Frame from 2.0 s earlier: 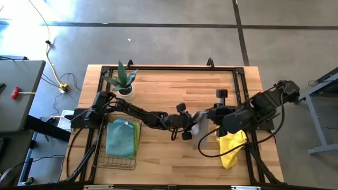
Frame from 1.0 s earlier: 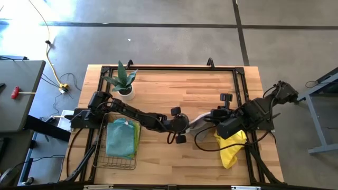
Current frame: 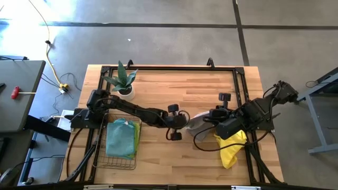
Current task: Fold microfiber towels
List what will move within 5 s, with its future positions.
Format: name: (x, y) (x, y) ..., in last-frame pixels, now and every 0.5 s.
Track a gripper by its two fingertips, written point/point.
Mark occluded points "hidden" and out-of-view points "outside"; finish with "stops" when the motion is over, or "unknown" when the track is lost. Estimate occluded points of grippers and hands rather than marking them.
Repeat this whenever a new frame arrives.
gray microfiber towel: (199, 126) (190, 111) (185, 116) (183, 104) (181, 91) (180, 109) (181, 119) (182, 117) (183, 113) (184, 111) (185, 110)
robot's left gripper: (184, 122)/(184, 123) (168, 102)/(168, 102) (163, 111)/(163, 111) (163, 82)/(163, 82) (164, 87)/(164, 87) (162, 128)/(162, 128) (165, 130)/(165, 130) (163, 115)/(163, 115) (167, 105)/(167, 105) (167, 98)/(167, 98) (169, 98)/(169, 98)
robot's right gripper: (211, 111)/(211, 111) (208, 103)/(208, 103) (201, 113)/(201, 113) (198, 86)/(198, 86) (197, 88)/(197, 88) (198, 127)/(198, 127) (199, 135)/(199, 135) (198, 122)/(198, 122) (198, 112)/(198, 111) (200, 106)/(201, 104) (199, 106)/(200, 104)

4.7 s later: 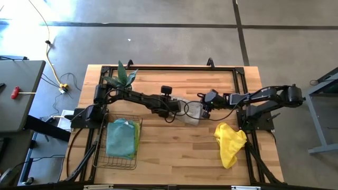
gray microfiber towel: (184, 110) (185, 110) (184, 109) (184, 109) (183, 109) (183, 107) (183, 107) (178, 102) (177, 102) (181, 104) (184, 105)
robot's left gripper: (168, 98)/(168, 98) (169, 99)/(169, 99) (168, 94)/(168, 94) (170, 94)/(170, 94) (169, 92)/(169, 92) (173, 91)/(173, 91) (172, 88)/(172, 90) (172, 86)/(172, 90) (166, 95)/(166, 98) (166, 102)/(166, 105) (161, 107)/(161, 110)
robot's right gripper: (200, 105)/(201, 103) (199, 106)/(201, 102) (197, 107)/(199, 103) (197, 106)/(198, 105) (198, 107)/(198, 107) (201, 104)/(201, 104) (199, 105)/(201, 102) (193, 114)/(194, 111) (190, 114)/(192, 110) (196, 116)/(197, 114) (199, 116)/(199, 114)

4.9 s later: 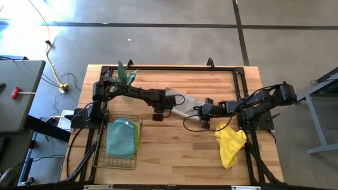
gray microfiber towel: (184, 105) (184, 106) (186, 110) (185, 115) (186, 121) (186, 120) (185, 118) (185, 118) (185, 118) (185, 118) (181, 119)
robot's left gripper: (161, 106)/(161, 109) (167, 107)/(167, 110) (167, 100)/(168, 103) (164, 114)/(165, 117) (165, 127)/(166, 130) (165, 125)/(165, 128) (170, 118)/(170, 121) (167, 121)/(167, 124) (167, 121)/(167, 124) (166, 122)/(166, 125) (168, 124)/(169, 127)
robot's right gripper: (199, 116)/(200, 114) (198, 116)/(198, 114) (197, 120)/(199, 116) (195, 119)/(196, 115) (196, 116)/(198, 112) (196, 111)/(198, 107) (199, 130)/(199, 125) (203, 128)/(203, 122) (203, 127)/(203, 121) (204, 125)/(204, 125) (207, 120)/(207, 120)

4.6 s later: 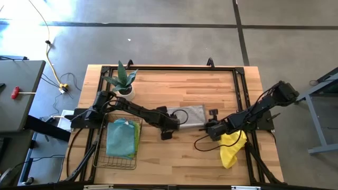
gray microfiber towel: (185, 118) (180, 119) (176, 120) (171, 121) (170, 122) (170, 124) (170, 125) (169, 125) (169, 124) (172, 122) (179, 122)
robot's left gripper: (166, 123)/(166, 125) (168, 125)/(169, 128) (164, 126)/(165, 129) (156, 133)/(157, 136) (152, 133)/(153, 136) (153, 129)/(154, 133) (156, 121)/(157, 124) (167, 114)/(167, 117) (164, 121)/(165, 123) (161, 125)/(161, 128) (164, 118)/(165, 121)
robot's right gripper: (206, 124)/(206, 124) (205, 119)/(205, 119) (187, 119)/(187, 119) (166, 119)/(166, 119) (162, 128)/(162, 128) (169, 128)/(167, 122) (186, 133)/(185, 129) (180, 123)/(181, 119) (175, 123)/(176, 119) (179, 119)/(180, 115) (192, 118)/(193, 114)

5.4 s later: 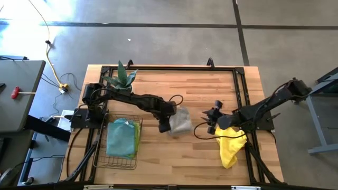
gray microfiber towel: (179, 121) (179, 121) (179, 121) (179, 121) (178, 121) (178, 121) (178, 122) (175, 124) (164, 124) (149, 119) (133, 113)
robot's left gripper: (166, 119)/(167, 122) (170, 126)/(171, 130) (179, 133)/(178, 138) (181, 134)/(181, 140) (182, 132)/(182, 142) (178, 125)/(178, 134) (176, 123)/(176, 130) (176, 129)/(176, 129) (167, 123)/(167, 123) (152, 112)/(152, 112) (135, 106)/(135, 106)
robot's right gripper: (201, 117)/(202, 113) (205, 116)/(206, 111) (207, 119)/(208, 115) (207, 122)/(208, 118) stops

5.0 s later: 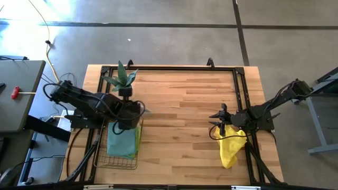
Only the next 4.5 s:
gray microfiber towel: (133, 113) (127, 120) (123, 128) (122, 134) (121, 135) stops
robot's left gripper: (135, 106)/(135, 106) (125, 122)/(125, 122) (121, 139)/(121, 139) (116, 145)/(116, 146) (117, 143)/(116, 147) (130, 134)/(130, 142) (164, 125)/(165, 132) (181, 134)/(181, 141) (185, 141)/(185, 147) (186, 141)/(186, 147)

